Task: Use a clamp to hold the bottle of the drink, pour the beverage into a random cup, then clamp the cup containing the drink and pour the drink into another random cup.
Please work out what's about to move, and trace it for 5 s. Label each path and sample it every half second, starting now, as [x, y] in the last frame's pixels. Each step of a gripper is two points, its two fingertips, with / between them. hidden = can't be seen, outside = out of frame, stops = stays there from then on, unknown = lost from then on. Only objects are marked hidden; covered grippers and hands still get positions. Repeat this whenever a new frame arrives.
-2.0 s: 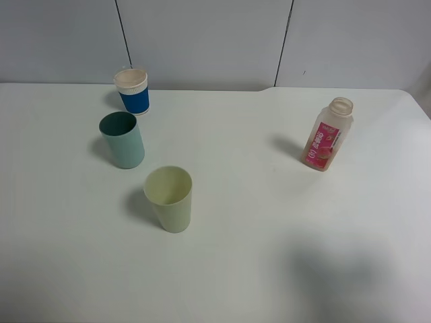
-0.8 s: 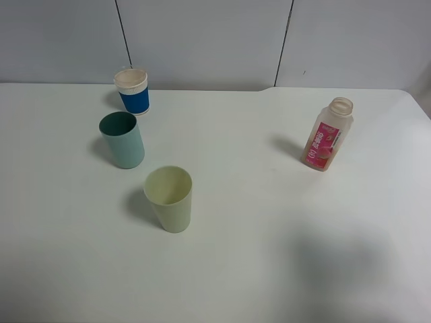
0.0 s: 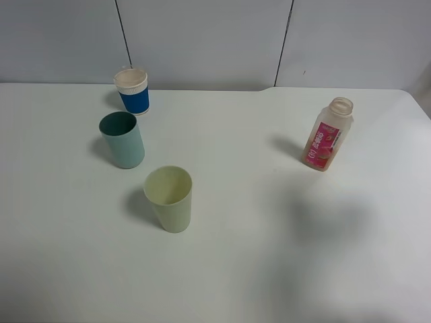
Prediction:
black robot gripper: outside outside outside [404, 156]/[430, 134] [385, 161]/[426, 136] [365, 166]/[411, 143] [346, 156]/[395, 129] [334, 164]/[377, 136] [328, 156]/[370, 130] [314, 164]/[352, 138] [307, 161]/[343, 135]

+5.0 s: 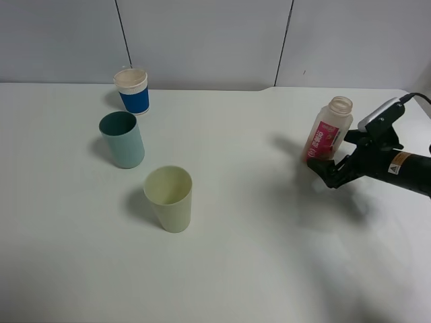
clear drink bottle with pink label: [327, 134] [326, 133] [321, 133] [309, 126] [310, 123] [309, 114] [307, 105] [293, 96] [267, 89] [242, 89] [221, 97]
black robot gripper: [307, 161]/[343, 135] [291, 164]/[328, 137] [292, 158]/[319, 138] [288, 148]/[311, 132] [288, 146]/[311, 129] [287, 138]/[310, 121] [286, 130]/[309, 113] [273, 123]/[296, 106] [251, 117]/[272, 100] [230, 119]/[250, 101] [215, 127]/[232, 107]

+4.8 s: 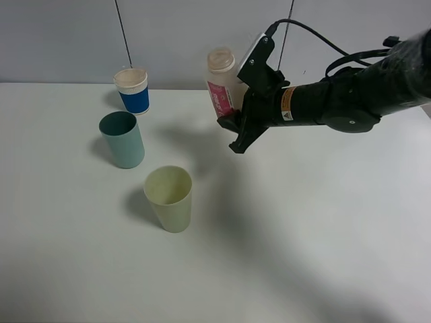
clear drink bottle with pink label: [228, 88] [212, 110] [207, 124] [205, 130] [203, 133] [196, 134] [190, 134] [188, 137] [190, 140] [189, 142] [186, 139]
black robot gripper: [218, 120]/[237, 101] [210, 138]/[223, 116] [208, 149]/[218, 125] [208, 153]/[216, 128] [207, 154]/[214, 128] [202, 153]/[208, 126] [196, 153]/[202, 124] [197, 155]/[200, 125] [199, 156]/[200, 127] [199, 158]/[199, 128] [197, 153]/[195, 124]

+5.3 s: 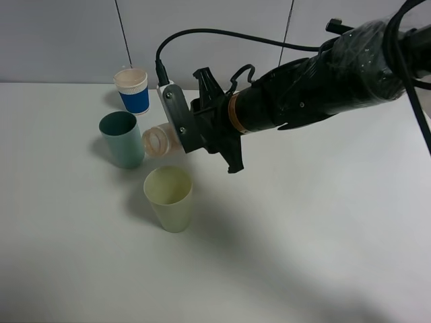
clear drink bottle with pink label: [183, 131] [184, 132] [184, 134] [185, 137] [185, 140] [185, 136] [185, 133] [186, 133] [187, 135] stops
black robot gripper: [194, 145]/[192, 116] [195, 145]/[192, 117] [197, 146]/[192, 118] [199, 147]/[190, 119] [202, 147]/[189, 120] [203, 143]/[189, 115] [203, 140]/[189, 112] [205, 139]/[189, 111] stops

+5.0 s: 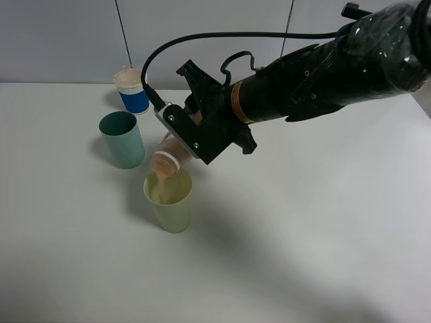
black robot gripper: [208, 139]/[187, 112] [208, 139]/[187, 112] [209, 139]/[187, 113] [209, 139]/[187, 113] [210, 139]/[187, 113] [211, 138]/[187, 112] [212, 135]/[186, 108] stops

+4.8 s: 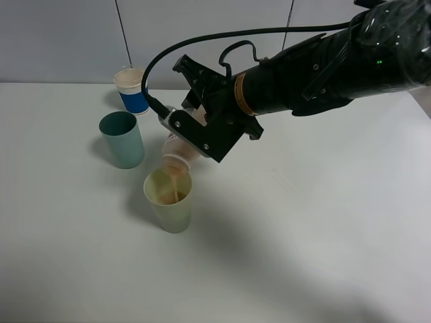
clear drink bottle with pink label: [191, 135] [191, 135] [185, 123] [182, 123] [179, 126] [178, 130] [177, 132] [176, 132] [175, 131] [172, 128] [165, 117]
black robot gripper: [213, 132]/[185, 106] [214, 133]/[185, 107] [208, 122]/[179, 95] [205, 120]/[175, 94] [203, 120]/[171, 96] [201, 121]/[167, 99] [201, 121]/[164, 100] [201, 120]/[162, 100] [199, 120]/[162, 99] [196, 120]/[162, 96] [187, 119]/[164, 89]

